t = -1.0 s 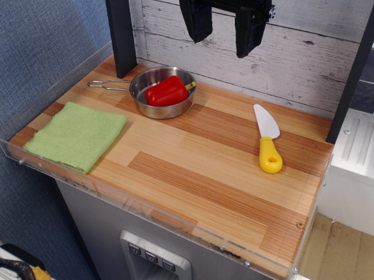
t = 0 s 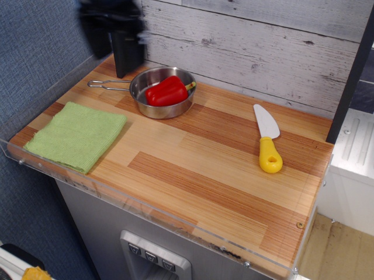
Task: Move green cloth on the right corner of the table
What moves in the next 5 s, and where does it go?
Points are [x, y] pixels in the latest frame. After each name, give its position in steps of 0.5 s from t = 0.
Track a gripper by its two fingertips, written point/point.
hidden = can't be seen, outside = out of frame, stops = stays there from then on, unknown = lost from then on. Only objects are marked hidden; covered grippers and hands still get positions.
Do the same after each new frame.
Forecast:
green cloth: [76, 136] [76, 136] [76, 136] [76, 137] [77, 138] [85, 130] [109, 131] [202, 173] [244, 212] [246, 227] [247, 230]
red bell pepper: [168, 92] [168, 92] [168, 92] [168, 92] [168, 92] [168, 92] [174, 89] [177, 84] stops
yellow-handled toy knife: [268, 139] [268, 139] [268, 139] [268, 139] [268, 139] [268, 139] [268, 139] [278, 144] [290, 146] stops
black robot gripper: [100, 58]/[133, 69] [59, 82]/[94, 99] [58, 111]/[91, 125] [68, 124]/[98, 139] [74, 137]/[102, 154] [87, 130]/[115, 147] [115, 131]/[145, 146] [206, 172]/[242, 196] [247, 213]/[289, 243] [225, 169]/[287, 195] [203, 133]/[275, 155]

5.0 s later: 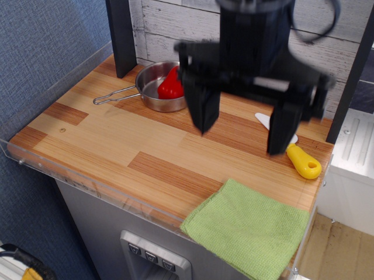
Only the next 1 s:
black robot gripper: [203, 133]/[275, 155] [188, 94]/[255, 113] [172, 55]/[235, 71]

